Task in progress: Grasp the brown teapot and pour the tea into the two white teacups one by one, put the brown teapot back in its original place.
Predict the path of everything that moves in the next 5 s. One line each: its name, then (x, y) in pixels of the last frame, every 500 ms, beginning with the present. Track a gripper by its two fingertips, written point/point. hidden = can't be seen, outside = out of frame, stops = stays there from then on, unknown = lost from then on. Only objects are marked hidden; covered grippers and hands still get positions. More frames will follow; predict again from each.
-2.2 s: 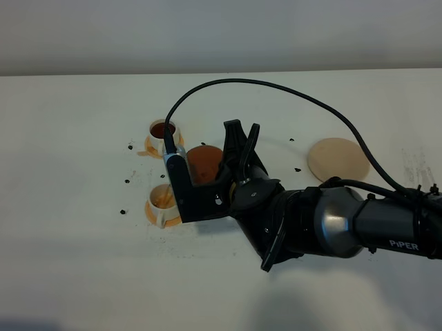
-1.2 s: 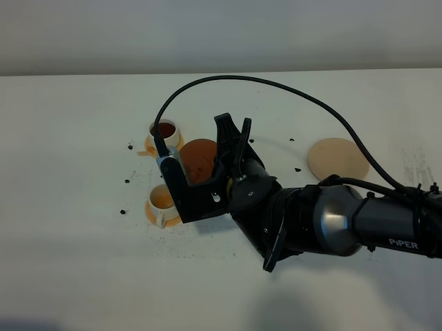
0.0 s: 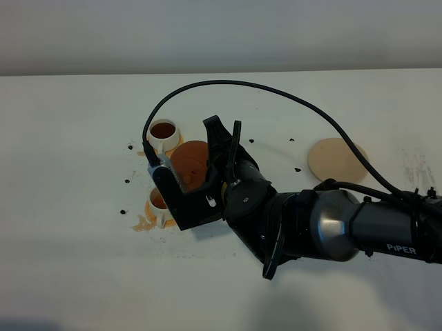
black robot gripper: (221, 170)/(216, 161) (220, 170)/(216, 160) (220, 169)/(215, 159) (219, 168)/(214, 159) (218, 166)/(212, 157) stops

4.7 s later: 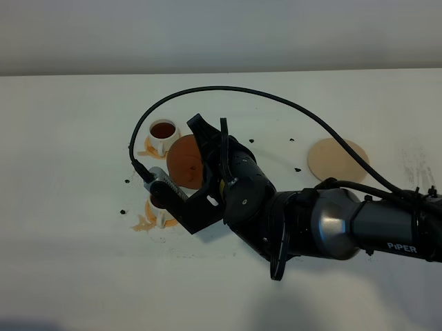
brown teapot: (193, 163) (191, 162) (197, 169) (201, 137) (253, 116) (298, 113) (317, 131) (335, 148) (340, 153) stops
black robot gripper: (218, 162)/(211, 154) (218, 165)/(212, 156) (224, 174)/(223, 164) (226, 152)/(230, 142) (271, 137)/(278, 129) (309, 135)/(318, 131) (326, 154)/(336, 150) (343, 172)/(353, 168) (367, 161)/(394, 156) (420, 163)/(440, 156) outside

